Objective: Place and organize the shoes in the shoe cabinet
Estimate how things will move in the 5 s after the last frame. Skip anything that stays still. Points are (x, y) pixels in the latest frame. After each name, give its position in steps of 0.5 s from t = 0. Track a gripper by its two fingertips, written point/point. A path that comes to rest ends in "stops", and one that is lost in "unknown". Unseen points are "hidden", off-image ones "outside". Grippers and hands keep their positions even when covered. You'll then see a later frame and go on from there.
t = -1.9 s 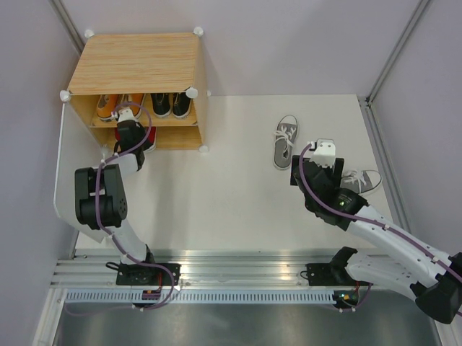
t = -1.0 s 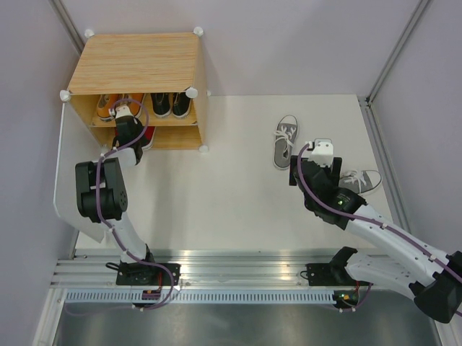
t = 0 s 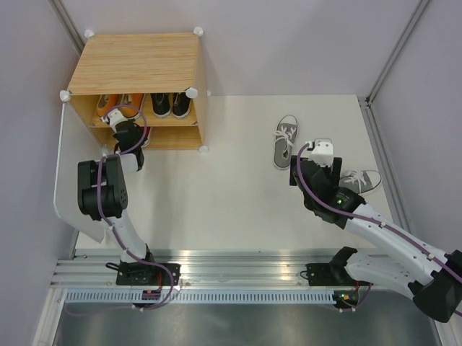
robot's left gripper: (135, 134)/(135, 134) (136, 135)/(136, 135) (137, 134)/(137, 134) (133, 138)/(138, 134) (133, 138)/(142, 133) (138, 136)/(141, 134) (139, 134)/(139, 134) (137, 134)/(139, 133) (131, 138)/(147, 131) (158, 147)/(176, 140) (222, 163)/(244, 166)
robot's right gripper: (300, 169)/(327, 170) (299, 169)/(327, 171) (297, 171)/(324, 172) (298, 172)/(325, 173) (299, 173)/(326, 174) (300, 173)/(327, 174) (300, 173)/(327, 175) (300, 173)/(327, 174) (302, 171)/(329, 173) (304, 165)/(332, 168) (303, 158)/(331, 162)

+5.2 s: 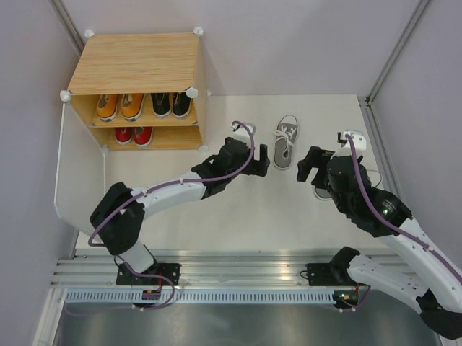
grey sneaker with white laces: (285, 142) (285, 142) (285, 142) (285, 142) (273, 145) (245, 156) (225, 164) (224, 164) (223, 163) (208, 176) (185, 177)
robot's left gripper: (246, 156)/(268, 161) (270, 143)/(290, 152) (276, 147)/(293, 156) (280, 155)/(294, 161) (277, 162)/(277, 162) (245, 177)/(245, 177) (221, 189)/(229, 189) (220, 189)/(232, 188) (229, 185)/(229, 185) (214, 201)/(214, 201) (195, 202)/(195, 202)
robot's right gripper: (300, 162)/(328, 167) (296, 164)/(324, 168) (296, 159)/(324, 163) (304, 158)/(331, 164) (306, 165)/(333, 171) (304, 169)/(330, 174) (293, 174)/(319, 178) stops

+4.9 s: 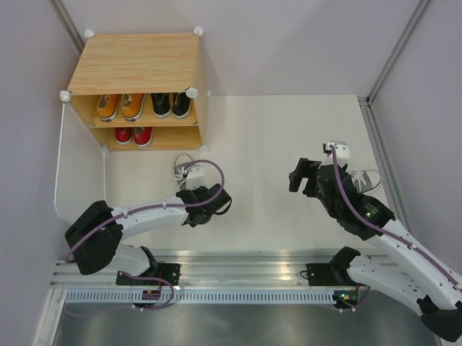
grey sneaker with white laces: (188, 179) (167, 166) (163, 149) (163, 143) (164, 140) hidden hidden hidden (166, 132) stops
robot's left gripper: (195, 202)/(195, 202) (180, 183)/(180, 183) (172, 168)/(172, 168) (171, 166)/(171, 166) (169, 154)/(169, 154) (168, 145)/(168, 145) (166, 136)/(171, 137) (161, 136)/(167, 136) (164, 139)/(164, 139) stops

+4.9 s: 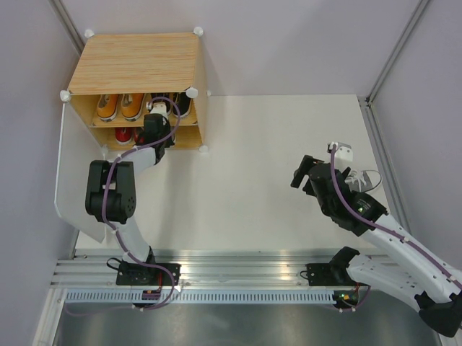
robot's left gripper: (166, 137)/(166, 137) (165, 137)/(165, 137) (163, 135)/(163, 135) (163, 137)/(163, 137) (159, 138)/(166, 137) (165, 137)/(165, 137) (169, 138)/(169, 138) (170, 139)/(170, 139) (167, 136)/(167, 136) (158, 137)/(168, 137) (153, 137)/(173, 136)

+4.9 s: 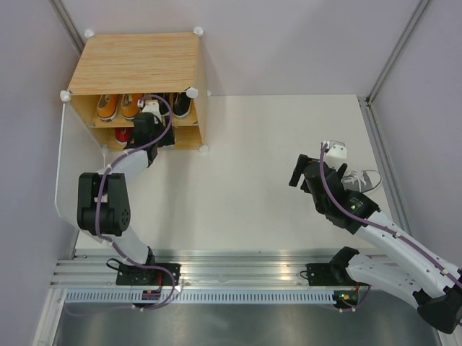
grey sneaker with white laces: (348, 185) (348, 185) (348, 185) (348, 185) (348, 185) (347, 186) (313, 183) (271, 177) stops
robot's left gripper: (152, 136)/(171, 134) (166, 149)/(189, 151) (227, 162)/(246, 175) (253, 163)/(270, 179) (240, 170)/(257, 185) (231, 174)/(250, 188) (230, 173)/(249, 187) (219, 179)/(239, 191) (227, 186)/(244, 199) (244, 182)/(261, 195) (250, 187)/(259, 194)
robot's right gripper: (296, 170)/(321, 175) (297, 161)/(325, 166) (310, 158)/(338, 164) (323, 164)/(351, 176) (346, 166)/(366, 183) (345, 180)/(354, 188) (310, 180)/(310, 180) (268, 174)/(271, 174) (262, 158)/(284, 162) (298, 161)/(324, 170) (310, 167)/(336, 177)

